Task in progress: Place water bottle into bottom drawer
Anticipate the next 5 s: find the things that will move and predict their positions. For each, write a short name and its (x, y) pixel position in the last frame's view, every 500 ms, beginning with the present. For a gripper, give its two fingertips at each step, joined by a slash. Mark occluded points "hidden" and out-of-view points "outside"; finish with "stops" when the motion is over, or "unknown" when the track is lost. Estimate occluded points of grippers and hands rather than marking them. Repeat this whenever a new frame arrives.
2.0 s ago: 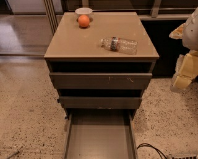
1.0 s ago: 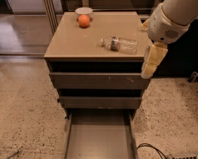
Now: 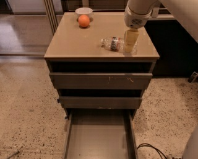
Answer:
robot gripper with yellow fingers: (127, 54)/(126, 21) (128, 54)/(127, 22) (126, 54)/(125, 24) (123, 56)/(122, 28) (120, 59)/(119, 32) (117, 61)/(117, 35) (117, 58)/(117, 39) (117, 54)/(117, 41) (117, 52)/(117, 40) (118, 52)/(118, 38) (119, 51)/(118, 37)

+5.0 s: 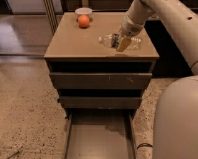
clear plastic water bottle: (122, 42) (120, 44) (118, 47) (123, 52) (128, 64) (126, 85) (125, 92) (123, 99) (119, 108) (114, 119) (109, 130)
robot gripper with yellow fingers: (119, 51)/(118, 37) (117, 53)/(116, 39) (116, 56)/(113, 41) (120, 62)/(117, 46) (124, 75)/(122, 58) (122, 95)/(120, 79) (121, 102)/(119, 86) (120, 109)/(118, 94) (116, 118)/(115, 103) (111, 128)/(110, 114) (106, 138)/(105, 125)

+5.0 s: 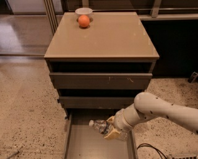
clear plastic water bottle: (109, 130) (108, 131) (104, 135) (100, 138) (99, 137) (100, 136) (97, 133) (94, 137) (93, 139) stops
robot gripper with yellow fingers: (106, 138)/(105, 125) (104, 139)/(104, 126) (100, 142)/(101, 129) (96, 144)/(97, 132) (95, 143)/(97, 132) (96, 142)/(97, 131) (94, 138)/(94, 128) (90, 143)/(91, 133) (89, 145)/(91, 134) stops

